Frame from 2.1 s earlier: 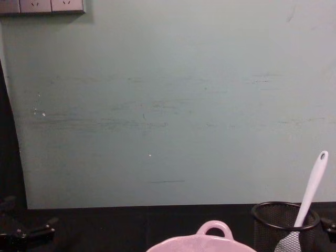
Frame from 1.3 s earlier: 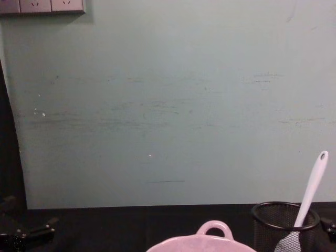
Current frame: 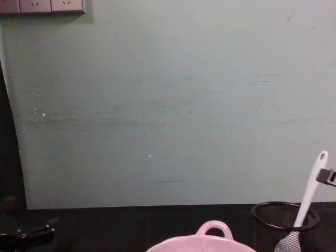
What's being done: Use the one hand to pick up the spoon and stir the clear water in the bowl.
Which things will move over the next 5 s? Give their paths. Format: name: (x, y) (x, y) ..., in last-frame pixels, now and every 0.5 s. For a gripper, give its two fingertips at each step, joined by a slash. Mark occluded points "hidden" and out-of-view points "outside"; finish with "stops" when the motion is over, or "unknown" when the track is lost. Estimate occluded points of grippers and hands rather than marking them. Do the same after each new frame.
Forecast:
white silicone spatula spoon: (301, 217) (301, 217) (301, 217) (297, 214) (296, 184) (296, 146) (283, 133) (251, 154) (218, 176) (202, 195) (197, 214)
robot's right gripper: (322, 175)/outside (301, 158)/(325, 179) (307, 158)/(322, 172) (315, 160)/(319, 164) (310, 130)/(314, 131) (296, 75)/(300, 74) (295, 62)/(299, 62) (295, 63)/(299, 62) (229, 76)/(233, 75) (186, 156)/(191, 155) (174, 160)/(179, 159)

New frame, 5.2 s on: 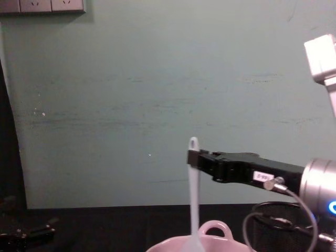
white silicone spatula spoon: (195, 221) (222, 220) (189, 231) (175, 228) (200, 223) (226, 222) (183, 233) (170, 226) (166, 228) (163, 231) (159, 233)
robot's right gripper: (192, 156)/(196, 155) (224, 151)/(228, 150) (185, 162)/(190, 160) (161, 161)/(166, 160) (207, 153)/(212, 152) (222, 157)/(226, 156) (176, 162)/(180, 161) (161, 160)/(166, 159) (209, 151)/(213, 150) (192, 162)/(196, 161) (145, 163)/(150, 162)

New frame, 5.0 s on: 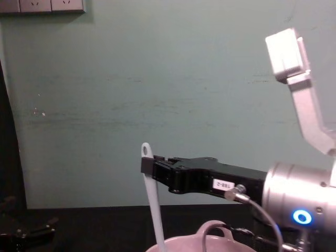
white silicone spatula spoon: (159, 233) (188, 220) (223, 219) (190, 227) (166, 229) (194, 223) (209, 221) (176, 230) (177, 220) (203, 218) (203, 221)
robot's right gripper: (145, 163)/(150, 162) (175, 155)/(180, 154) (212, 155)/(216, 155) (177, 158)/(182, 157) (155, 161)/(160, 160) (185, 152)/(190, 152) (204, 154)/(208, 153) (159, 164)/(163, 163) (157, 155)/(161, 154) (196, 153)/(200, 152) (180, 159)/(185, 158)

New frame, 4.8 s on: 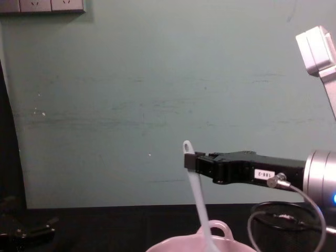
white silicone spatula spoon: (205, 225) (198, 216) (192, 206) (184, 211) (176, 215) (169, 219) (202, 212) (206, 218) (194, 212) (230, 183) (291, 146)
robot's right gripper: (187, 160)/(192, 158) (172, 154)/(176, 153) (190, 138)/(195, 137) (223, 142)/(227, 142) (189, 156)/(194, 155) (165, 149)/(170, 148) (199, 142)/(204, 142) (212, 148)/(217, 147) (180, 149)/(185, 148) (224, 68)/(229, 68) (316, 45)/(320, 46)

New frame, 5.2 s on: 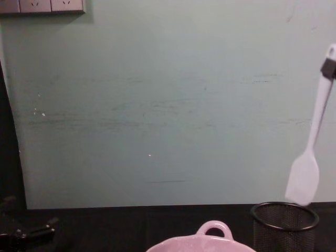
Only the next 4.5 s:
white silicone spatula spoon: (315, 131) (301, 171) (295, 200) (296, 211) (299, 217) (300, 220) stops
robot's right gripper: (328, 66)/(332, 67) (310, 113)/(314, 114) (304, 148)/(308, 149) (312, 158)/(316, 160) (314, 163)/(322, 170) (315, 182)/outside outside (335, 223)/outside stops

